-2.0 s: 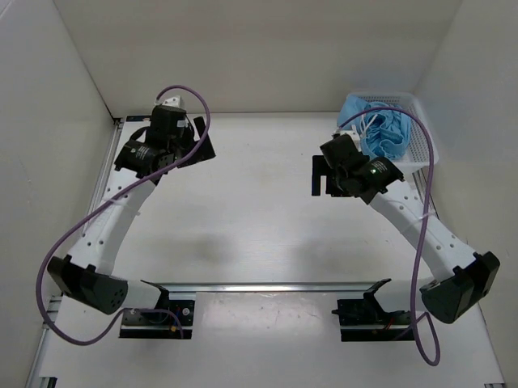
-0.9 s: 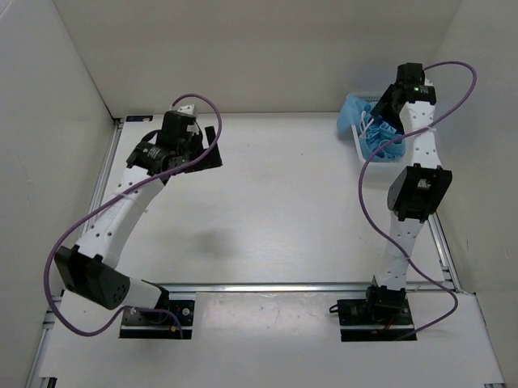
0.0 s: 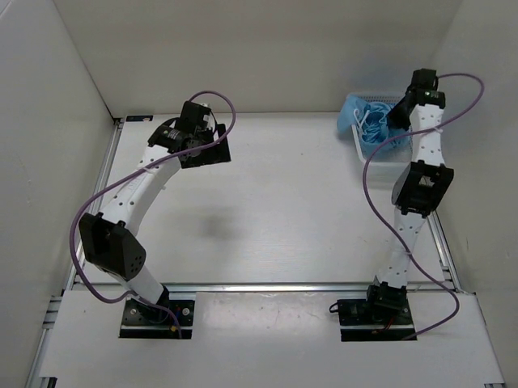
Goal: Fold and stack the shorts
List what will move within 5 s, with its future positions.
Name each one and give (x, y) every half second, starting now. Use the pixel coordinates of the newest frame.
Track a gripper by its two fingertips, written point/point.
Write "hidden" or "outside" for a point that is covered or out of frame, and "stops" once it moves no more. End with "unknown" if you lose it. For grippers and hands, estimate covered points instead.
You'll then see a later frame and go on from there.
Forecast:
blue drawstring shorts: (376, 125) (349, 115) (263, 226) (255, 242) (253, 230) (245, 198) (171, 145) (208, 184) (258, 188) stops
robot's left gripper: (201, 164)/(227, 159) (165, 163)/(191, 150) (144, 166)/(169, 150) (207, 200)/(229, 193) (237, 204)/(237, 204) (192, 133)/(192, 133) (115, 99)/(115, 99) (144, 47)/(144, 47) (212, 133)/(231, 123) (191, 180)/(212, 171) (192, 195)/(206, 187)
robot's right gripper: (389, 123)/(389, 123) (327, 43)/(327, 43) (270, 186)/(284, 184) (275, 201)/(296, 203) (277, 218)/(277, 218) (257, 146)/(257, 146) (237, 156)/(237, 156) (267, 130)/(267, 130) (307, 157)/(331, 162) (311, 194)/(331, 199) (304, 206)/(327, 213)

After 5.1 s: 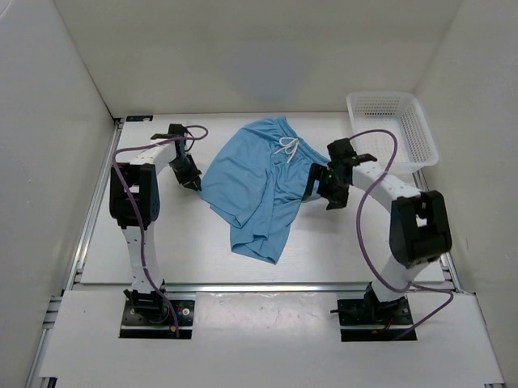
blue drawstring shorts: (259, 185) (256, 183) (246, 178) (245, 178) (245, 178) (248, 176) (238, 175) (237, 176) (237, 176) (233, 170) (228, 161)
robot's left gripper: (199, 190)/(200, 189) (181, 171)/(181, 171) (148, 134)/(165, 122) (220, 201)/(235, 198) (244, 226)/(253, 225) (214, 195)/(214, 195) (163, 202)/(184, 191) (208, 240)/(232, 234) (228, 238)/(228, 238) (214, 229)/(214, 229) (191, 219)/(191, 219)
robot's right gripper: (304, 199)/(326, 207) (302, 179)/(320, 188) (310, 182)/(332, 191) (305, 178)/(326, 187) (305, 181)/(325, 190) (303, 177)/(316, 182) (306, 188)/(306, 188) (303, 188)/(324, 196) (305, 193)/(327, 200) (302, 186)/(321, 193) (305, 176)/(305, 176)

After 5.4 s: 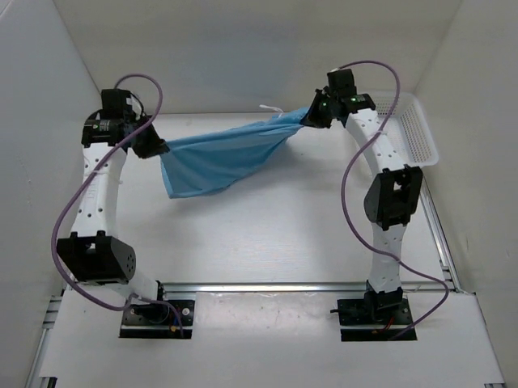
blue drawstring shorts: (224, 154) (248, 171) (254, 194) (263, 147) (267, 193) (266, 206) (266, 206) (266, 206) (259, 209) (254, 211) (254, 211)
robot's left gripper: (167, 149)/(167, 149) (175, 206)/(175, 206) (175, 195)/(175, 195) (168, 109)/(168, 109) (178, 237)/(198, 224) (196, 161)/(196, 161) (205, 177)/(221, 171) (215, 177)/(215, 177) (175, 175)/(175, 175) (179, 148)/(179, 148) (199, 162)/(213, 156)
robot's right gripper: (303, 123)/(303, 123) (333, 193)/(333, 193) (335, 184)/(335, 184) (323, 115)/(323, 115) (331, 211)/(351, 219) (343, 178)/(343, 178) (314, 167)/(334, 173) (323, 180)/(336, 184) (318, 182)/(318, 182) (309, 162)/(329, 167) (309, 153)/(328, 158)

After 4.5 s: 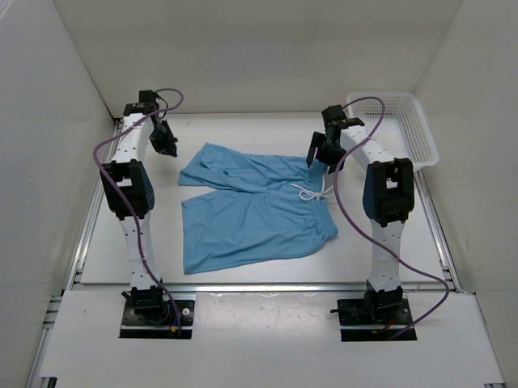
robot's left gripper: (176, 155)/(177, 155) (198, 161)/(212, 155) (209, 158)/(209, 158) (210, 139)/(210, 139) (206, 123)/(206, 123) (199, 130)/(199, 130) (197, 131)/(199, 129) (196, 147)/(197, 147) (201, 150)/(213, 145) (211, 151)/(211, 151) (227, 138)/(234, 135)
robot's right gripper: (309, 167)/(328, 172) (310, 153)/(329, 159) (310, 153)/(329, 159) (314, 151)/(328, 155) (314, 165)/(325, 168) (315, 168)/(319, 169) (322, 150)/(322, 150) (314, 150)/(329, 155) (309, 150)/(327, 155) (310, 147)/(328, 152) (313, 150)/(331, 156)

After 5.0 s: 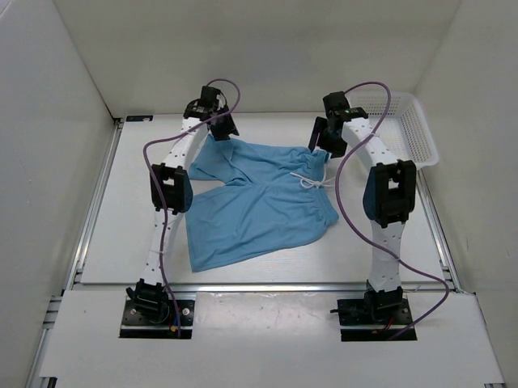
robot's left gripper: (229, 138)/(237, 134) (214, 133)/(226, 128) (209, 153)/(218, 149) (214, 154)/(214, 154) (211, 154)/(211, 154) (206, 155)/(211, 153) (208, 154)/(208, 154) (203, 145)/(203, 145) (204, 153)/(204, 153) (198, 157)/(211, 153) (205, 155)/(205, 155)
robot's right gripper: (313, 151)/(331, 157) (316, 163)/(334, 167) (316, 161)/(334, 166) (315, 162)/(334, 167) stops

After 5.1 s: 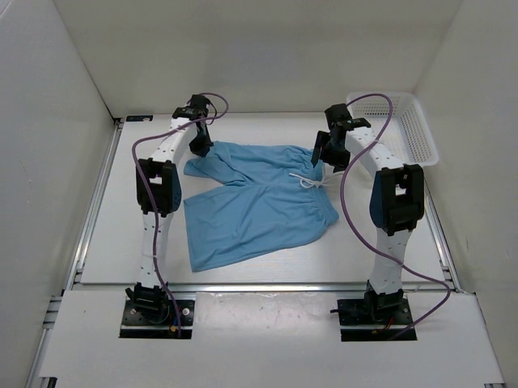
blue drawstring shorts: (254, 203) (254, 208) (254, 208) (254, 208) (255, 202) (262, 160) (258, 154) (247, 178) (252, 196) stops
robot's left gripper: (203, 156)/(203, 156) (192, 172)/(195, 172) (188, 153)/(203, 148) (190, 163)/(199, 159) (192, 153)/(192, 153) (168, 95)/(168, 95) (127, 94)/(127, 94) (107, 94)/(107, 94) (169, 109)/(189, 98) (176, 164)/(191, 157) (177, 176)/(185, 171)
robot's right gripper: (316, 166)/(333, 171) (316, 171)/(334, 176) (311, 151)/(329, 156) (306, 157)/(319, 160) (314, 147)/(314, 147) (337, 116)/(337, 116) (369, 116)/(369, 116) (374, 125)/(374, 125) (310, 130)/(330, 135) (319, 165)/(340, 171) (317, 206)/(333, 212)

